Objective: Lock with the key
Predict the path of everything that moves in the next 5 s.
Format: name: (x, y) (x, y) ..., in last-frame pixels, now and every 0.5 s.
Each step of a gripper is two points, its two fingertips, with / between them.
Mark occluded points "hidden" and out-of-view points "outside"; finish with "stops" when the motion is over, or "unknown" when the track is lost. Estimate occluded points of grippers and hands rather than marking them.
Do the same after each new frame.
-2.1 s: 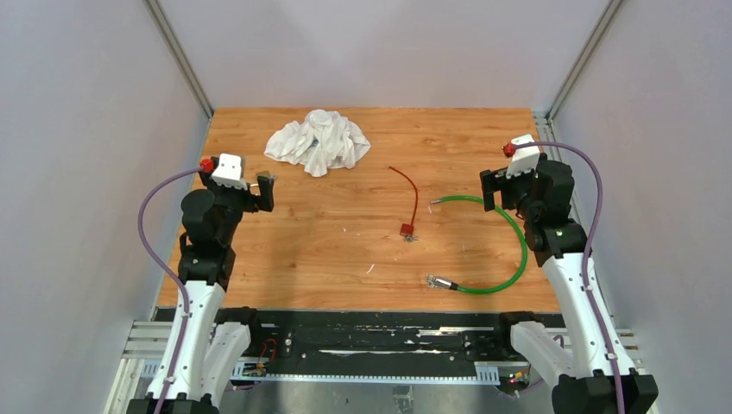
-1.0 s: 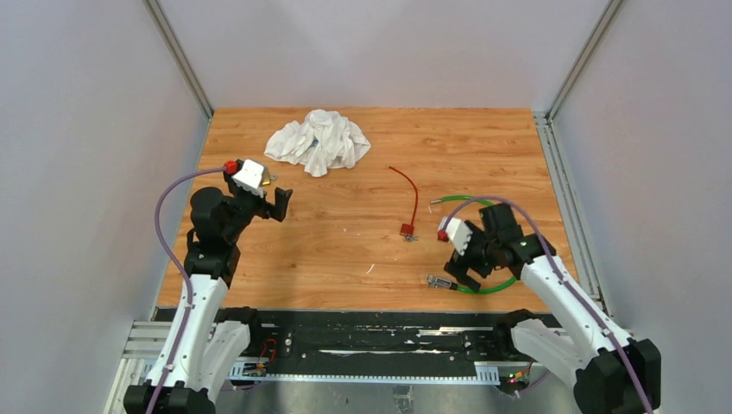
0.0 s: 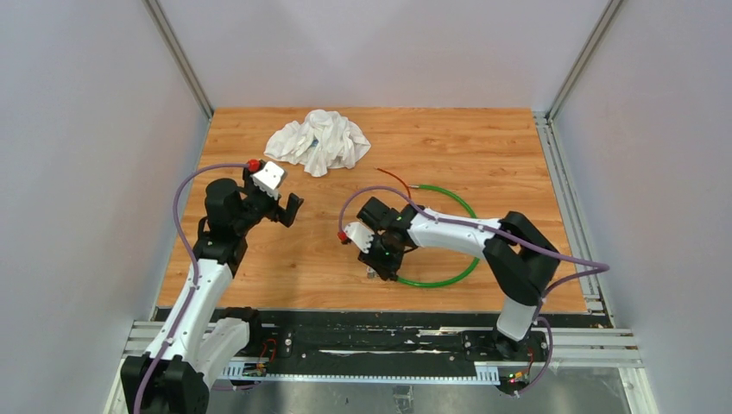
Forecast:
green cable lock: (432, 238) (424, 239) (422, 239) (417, 240) (413, 240) (409, 238) (406, 235) (405, 233) (396, 236) (378, 250) (371, 254)
small silver keys: (371, 273) (360, 265) (357, 263) hidden hidden hidden hidden hidden hidden (366, 207) (368, 203)
robot's left gripper: (275, 178)/(303, 198) (284, 183)/(311, 203) (310, 205)/(329, 230) (328, 224)/(344, 252) (335, 234)/(357, 252) (340, 230)/(362, 243) (347, 216)/(364, 224) (354, 216)/(362, 219) (356, 219)/(361, 221) (356, 218)/(360, 221) (356, 213)/(360, 216)
robot's right gripper: (383, 277)/(385, 271) (386, 227)/(398, 213) (428, 195)/(437, 184) (435, 190)/(436, 189) (460, 199)/(462, 199) (457, 205)/(458, 205) (455, 205)/(456, 204) (454, 202)/(455, 202) (437, 195)/(438, 195) (397, 218)/(398, 217) (385, 230)/(386, 230)

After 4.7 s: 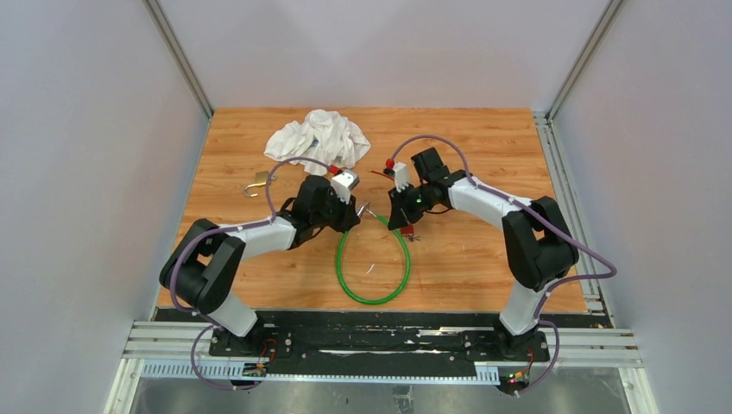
small silver keys: (367, 206) (368, 201) (367, 200) (369, 200) (370, 201) (368, 198) (363, 196) stops
robot's right gripper: (389, 227)/(390, 226) (385, 231)/(386, 230) (385, 231)/(386, 230) (387, 229)/(388, 228) (386, 229)/(387, 228) (384, 224)/(385, 223) (378, 221)/(379, 221) (371, 224)/(373, 223) stops

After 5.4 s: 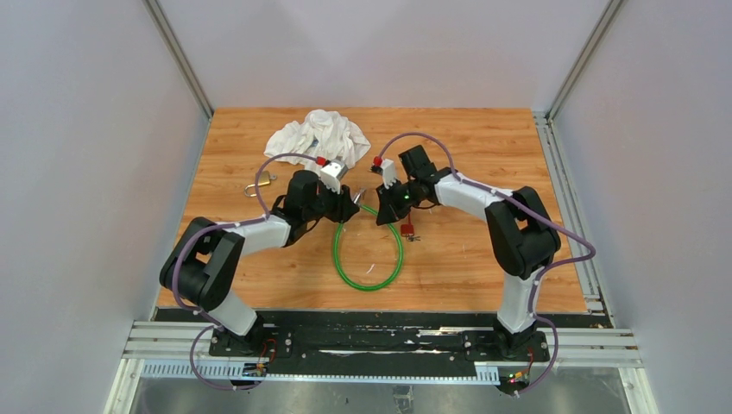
green cable lock: (368, 241) (369, 240) (370, 240) (373, 230) (367, 225) (358, 222) (359, 224) stops
small silver keys: (363, 192) (358, 189) (361, 188) (362, 177) (363, 177) (364, 178) (366, 183) (369, 189) (369, 191) stops
robot's left gripper: (352, 203)/(360, 208) (351, 200)/(362, 206) (354, 201)/(362, 205) (358, 190)/(363, 194) (359, 176)/(362, 181) (355, 185)/(358, 193) (357, 189)/(359, 197) (360, 194)/(362, 202) stops
robot's right gripper: (377, 222)/(378, 221) (376, 219)/(378, 217) (377, 219)/(379, 217) (381, 208)/(382, 206) (380, 196)/(381, 193) (374, 203)/(375, 200) (372, 206)/(374, 199) (377, 209)/(383, 191) (380, 202)/(385, 186) (366, 196)/(369, 188) (366, 194)/(367, 191)

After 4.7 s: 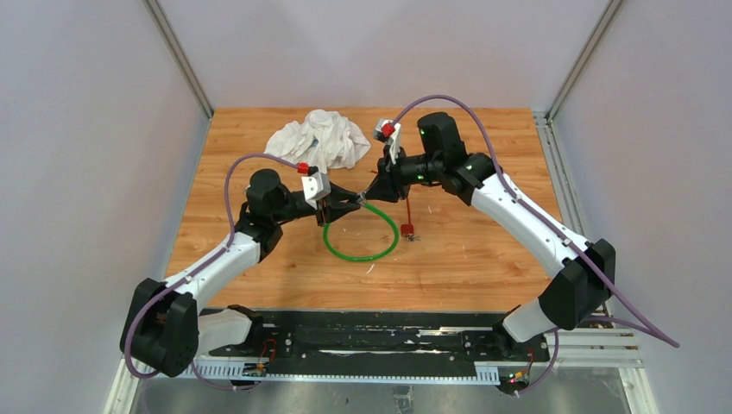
robot's right gripper: (365, 196)/(368, 190) (366, 194)/(367, 191) (367, 192)/(368, 190) (369, 193)/(369, 190) (374, 196)/(374, 190) (372, 195)/(373, 181) (367, 194)/(368, 191) (370, 193)/(370, 192) (371, 194)/(371, 193) (374, 191)/(374, 190) (379, 189)/(380, 181)

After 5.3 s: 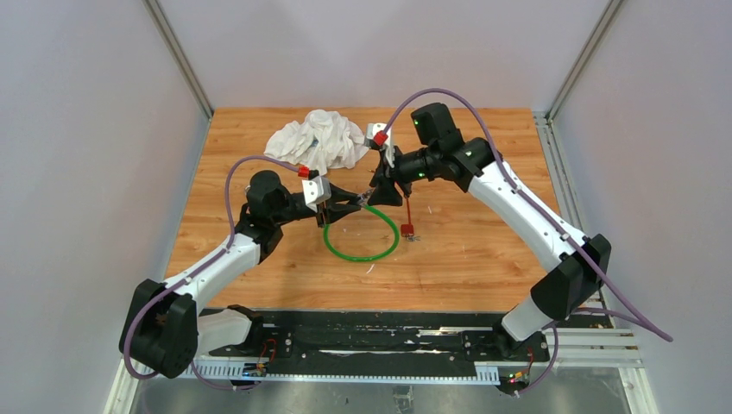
green cable lock: (360, 229) (360, 229) (361, 229) (361, 229) (361, 229) (361, 229) (361, 229) (361, 229) (357, 225) (344, 214) (341, 219)
small silver keys: (368, 194) (367, 197) (368, 197) (370, 197) (371, 195) (371, 196) (367, 198) (370, 195) (384, 188) (396, 186) (374, 201)
robot's left gripper: (359, 199)/(361, 207) (359, 199)/(361, 208) (360, 199)/(362, 208) (361, 199)/(362, 208) (360, 199)/(361, 208) (360, 199)/(361, 208) (360, 200)/(361, 208) (359, 199)/(361, 207) (356, 196)/(359, 204) (330, 167)/(335, 170) (329, 192)/(333, 193)
robot's right gripper: (368, 202)/(370, 186) (367, 195)/(367, 193) (370, 194)/(371, 192) (374, 193)/(374, 191) (382, 191)/(382, 187) (371, 199)/(371, 188) (367, 194)/(367, 193) (371, 192)/(371, 191) (385, 183)/(385, 181) (400, 180)/(401, 179) (365, 197)/(366, 196)

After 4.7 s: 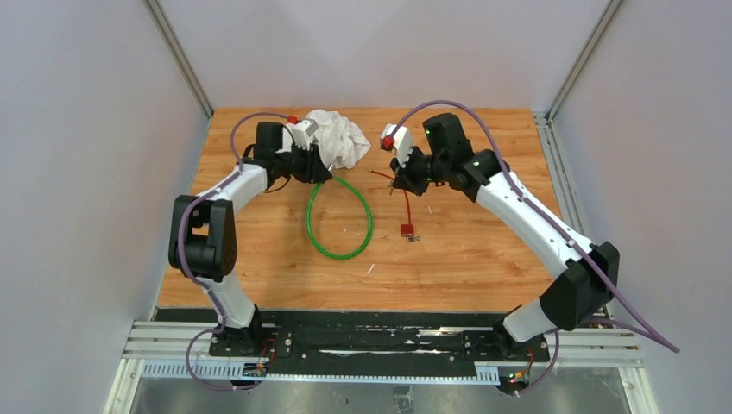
green cable lock: (340, 214) (341, 222) (342, 230) stops
small silver keys: (391, 189) (366, 207) (342, 226) stops
robot's left gripper: (328, 174)/(332, 176) (327, 190)/(334, 191) (291, 176)/(307, 177) (265, 156)/(291, 161) (277, 169)/(303, 183) (289, 169)/(314, 188) (295, 170)/(319, 191) stops
robot's right gripper: (393, 184)/(393, 183) (357, 205)/(358, 205) (340, 221)/(341, 219) (346, 220)/(356, 206) (397, 218)/(415, 207) (399, 228)/(420, 219) (402, 231)/(416, 226) (409, 226)/(424, 221) stops

